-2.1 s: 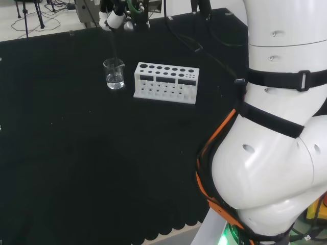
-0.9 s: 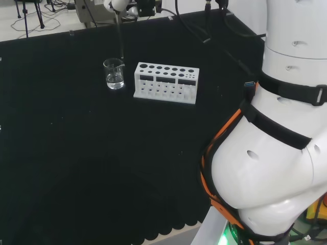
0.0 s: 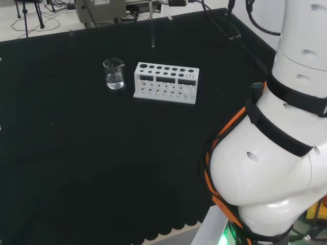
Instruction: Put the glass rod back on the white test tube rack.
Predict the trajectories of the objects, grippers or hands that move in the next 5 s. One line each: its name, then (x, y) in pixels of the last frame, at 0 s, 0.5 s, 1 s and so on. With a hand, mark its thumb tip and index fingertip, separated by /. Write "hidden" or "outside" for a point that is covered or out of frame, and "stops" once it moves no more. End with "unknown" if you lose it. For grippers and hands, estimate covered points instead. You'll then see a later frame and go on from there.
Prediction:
glass rod: (152, 17) (168, 18) (174, 21) (174, 25) (172, 28) (171, 34) (172, 38) (175, 41) (173, 43) (172, 44) (175, 45)
five-fingered robot hand: (151, 0)/(146, 0) (169, 0)/(163, 0) (175, 0)/(169, 0) (174, 2)/(169, 2) (173, 5)/(167, 5) (172, 11)/(165, 10) (173, 15)/(166, 14) (176, 18)/(170, 17) (175, 20)/(169, 19) (174, 22)/(168, 21) (176, 23)/(170, 23)

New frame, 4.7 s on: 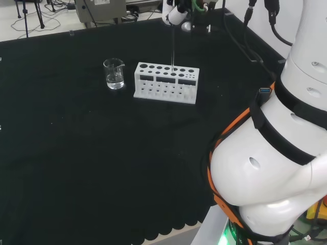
glass rod: (173, 44) (176, 45) (174, 44) (173, 44) (174, 47) (174, 52) (175, 58) (175, 61) (175, 62) stops
five-fingered robot hand: (174, 22)/(168, 21) (177, 24)/(171, 24) (175, 22)/(169, 21) (174, 22)/(168, 21) (174, 26)/(168, 25) (175, 31)/(168, 30) (176, 37)/(170, 37) (176, 41)/(170, 41) (176, 43)/(170, 42) stops

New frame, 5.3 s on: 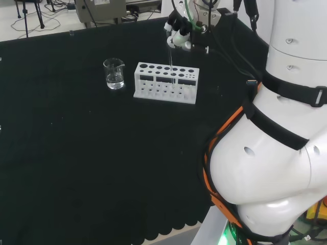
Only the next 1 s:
five-fingered robot hand: (177, 43)/(171, 44) (178, 37)/(173, 37) (180, 22)/(174, 22)

